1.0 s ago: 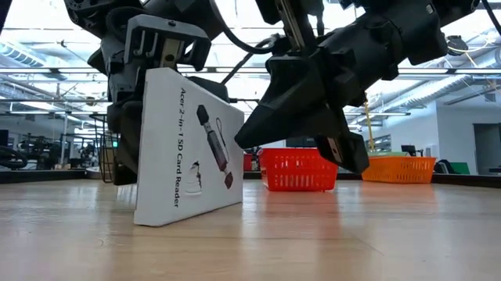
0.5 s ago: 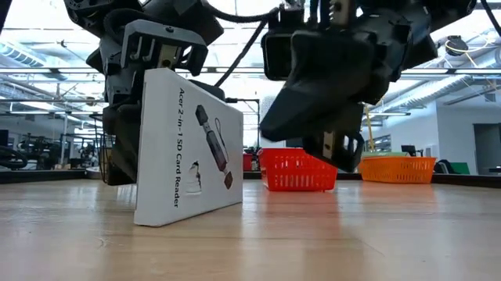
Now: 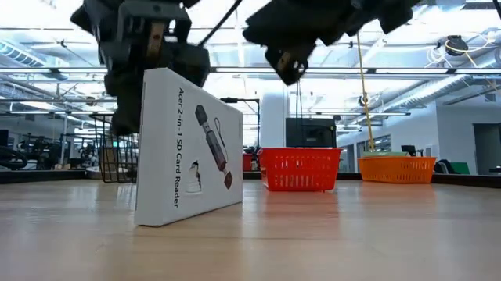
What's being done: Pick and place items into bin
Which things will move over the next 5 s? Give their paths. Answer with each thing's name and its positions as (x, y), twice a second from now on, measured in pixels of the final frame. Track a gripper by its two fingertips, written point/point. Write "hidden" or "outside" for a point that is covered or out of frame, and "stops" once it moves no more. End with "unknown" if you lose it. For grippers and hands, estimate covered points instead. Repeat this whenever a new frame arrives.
white Acer SD card reader box: (190, 145) (190, 145) (190, 145) (190, 145) (205, 97) (232, 61) (303, 79) (375, 97) (386, 144) (394, 162) (394, 162)
robot's left gripper: (172, 159)/(173, 156) (151, 111)/(152, 109) (146, 83)/(148, 81) (144, 83)/(146, 81) (145, 83)/(147, 81) (147, 83)/(148, 81) (165, 67)/(167, 64) (174, 63)/(176, 60) (172, 62)/(174, 59) (175, 65)/(177, 62) (194, 47)/(194, 45)
robot's right gripper: (249, 31)/(247, 38) (257, 45)/(242, 66) (260, 83)/(238, 94) (240, 90)/(216, 94) (231, 137)/(207, 135) (253, 45)/(251, 49) (322, 53)/(324, 55) (380, 85)/(382, 85) (391, 135)/(393, 134) (383, 144)/(391, 136) (328, 57)/(332, 74)

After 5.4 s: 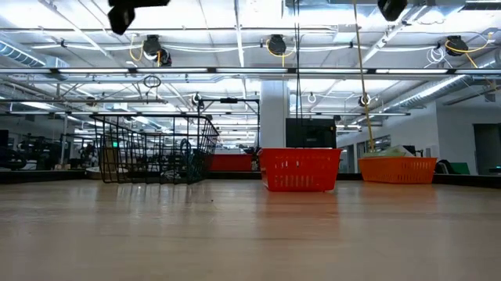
robot's left gripper: (174, 2)/outside (131, 15)/(131, 13) (118, 20)/(117, 17) (116, 59)/(116, 57) (119, 75)/(118, 74) stops
robot's right gripper: outside outside outside (409, 31)/(397, 51) (409, 47)/(396, 64) stops

